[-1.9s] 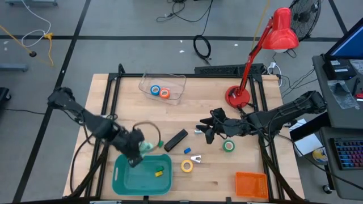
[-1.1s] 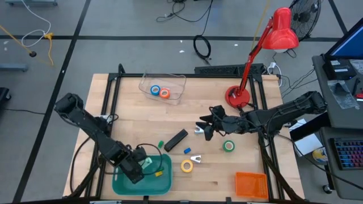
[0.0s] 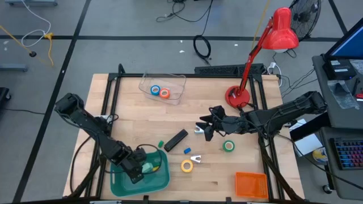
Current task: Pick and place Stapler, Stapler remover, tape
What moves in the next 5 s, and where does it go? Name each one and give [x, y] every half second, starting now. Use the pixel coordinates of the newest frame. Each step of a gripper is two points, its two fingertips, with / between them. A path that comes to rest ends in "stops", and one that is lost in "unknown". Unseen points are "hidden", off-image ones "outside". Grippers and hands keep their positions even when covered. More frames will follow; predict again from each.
black stapler: [176, 140] [176, 140] [176, 140] [176, 140] [176, 140] [175, 141] [172, 135] [162, 139] [146, 153] [130, 168] [133, 167]
robot's left gripper: [136, 166]/[140, 174] [141, 161]/[142, 164] [159, 135]/[161, 140] [173, 136]/[175, 144] [173, 137]/[176, 144] [172, 139]/[175, 147] [174, 135]/[176, 139] [153, 139]/[157, 143] [130, 165]/[134, 169] [125, 167]/[128, 170] [130, 166]/[133, 170]
robot's right gripper: [196, 123]/[200, 118] [196, 123]/[200, 118] [198, 125]/[202, 121] [205, 134]/[209, 130] [206, 135]/[209, 131] [205, 135]/[209, 131] [205, 136]/[209, 131] [207, 141]/[210, 135] stops

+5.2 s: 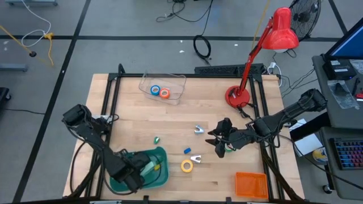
green tape roll: [229, 146] [229, 146] [229, 146] [229, 146] [229, 146] [226, 144] [223, 141] [219, 138] [209, 132] [199, 126] [190, 121]
robot's left gripper: [131, 165]/[134, 169] [129, 165]/[132, 169] [130, 161]/[135, 166] [145, 144]/[148, 147] [155, 129]/[158, 134] [157, 130]/[159, 135] [157, 130]/[159, 135] [158, 124]/[161, 128] [172, 120]/[173, 122] [179, 109]/[179, 113] [187, 111]/[187, 117]
robot's right gripper: [206, 140]/[208, 134] [206, 140]/[208, 133] [206, 140]/[208, 134] [217, 145]/[219, 139] [224, 148]/[227, 143] [226, 149]/[229, 144] [230, 147]/[232, 145] [212, 139]/[213, 139] [192, 123]/[191, 122] [194, 123]/[194, 122] [188, 124]/[188, 123]

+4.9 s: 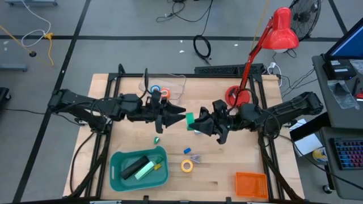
green tape roll: [190, 121] [190, 121] [189, 119] [188, 116] [183, 103] [177, 89] [177, 90] [176, 94] [177, 97] stops
robot's left gripper: [187, 110]/[187, 117] [187, 115]/[186, 123] [187, 115]/[186, 122] [191, 110]/[190, 117] [188, 111]/[188, 112] [176, 88]/[176, 88] [174, 89]/[175, 90] [172, 96]/[174, 96] [170, 97]/[175, 98] [169, 87]/[174, 88] [175, 113]/[178, 117]
robot's right gripper: [188, 124]/[188, 123] [188, 122]/[187, 121] [188, 122]/[188, 121] [188, 123]/[187, 122] [189, 124]/[187, 121] [188, 136]/[187, 130] [190, 143]/[189, 137] [193, 149]/[192, 142] [194, 149]/[192, 142] [192, 147]/[192, 141] [201, 132]/[204, 128]

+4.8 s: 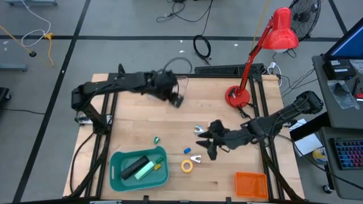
light blue staple remover: [199, 130] [199, 130] [199, 130] [199, 130] [200, 133] [216, 151] [240, 180] [245, 190] [244, 189] stops
robot's left gripper: [174, 97]/[178, 99] [175, 127]/[178, 132] [174, 131]/[177, 135] [174, 131]/[177, 136] [174, 131]/[177, 136] [174, 131]/[177, 136] [174, 130]/[177, 135] [174, 129]/[178, 134] [174, 129]/[177, 134] [179, 129]/[181, 135] [192, 148]/[193, 153]
robot's right gripper: [196, 141]/[198, 136] [201, 127]/[204, 124] [200, 126]/[203, 123] [197, 129]/[200, 126] [198, 129]/[198, 128] [212, 148]/[212, 147] [243, 182]/[244, 181] [244, 186]/[245, 185] [244, 188]/[247, 185] [228, 171]/[230, 168] [222, 146]/[223, 143]

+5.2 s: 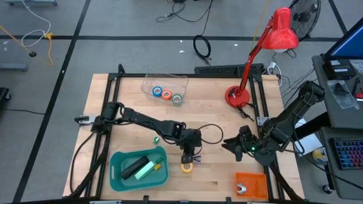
purple staple remover: [196, 159] [196, 159] [196, 159] [196, 159] [197, 154] [202, 145] [206, 138] [202, 137] [205, 136] stops
robot's left gripper: [194, 150]/[194, 155] [197, 150]/[197, 155] [196, 153]/[197, 158] [198, 153]/[199, 158] [198, 154]/[198, 154] [207, 137]/[207, 137] [207, 134]/[207, 134] [201, 129]/[201, 129] [207, 131]/[207, 131] [207, 131]/[207, 131] [205, 123]/[204, 125]
robot's right gripper: [222, 145]/[224, 141] [222, 144]/[224, 141] [222, 143]/[224, 140] [222, 143]/[224, 140] [222, 143]/[224, 140] [219, 134]/[221, 131] [209, 130]/[209, 125] [211, 134]/[210, 128] [211, 135]/[210, 129] [210, 133]/[210, 133] [211, 136]/[211, 136]

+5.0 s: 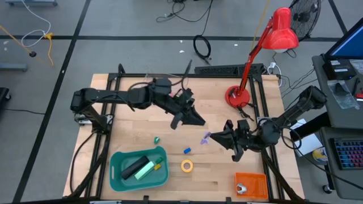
purple staple remover: [205, 138] [223, 172] [246, 190] [253, 186] stops
robot's left gripper: [205, 123]/[204, 125] [194, 122]/[193, 125] [190, 128]/[190, 133] [191, 127]/[191, 131] [191, 127]/[191, 132] [191, 127]/[191, 132] [190, 126]/[190, 130] [176, 131]/[178, 136] [182, 144]/[183, 150] [184, 145]/[187, 155] [185, 146]/[188, 154]
robot's right gripper: [211, 136]/[211, 136] [227, 169]/[227, 169] [250, 184]/[250, 184] [259, 180]/[259, 180] [260, 182]/[260, 182] [259, 182]/[261, 181] [246, 181]/[249, 179] [217, 149]/[219, 147] [218, 140]/[221, 138] [218, 143]/[221, 141] [218, 143]/[221, 141]

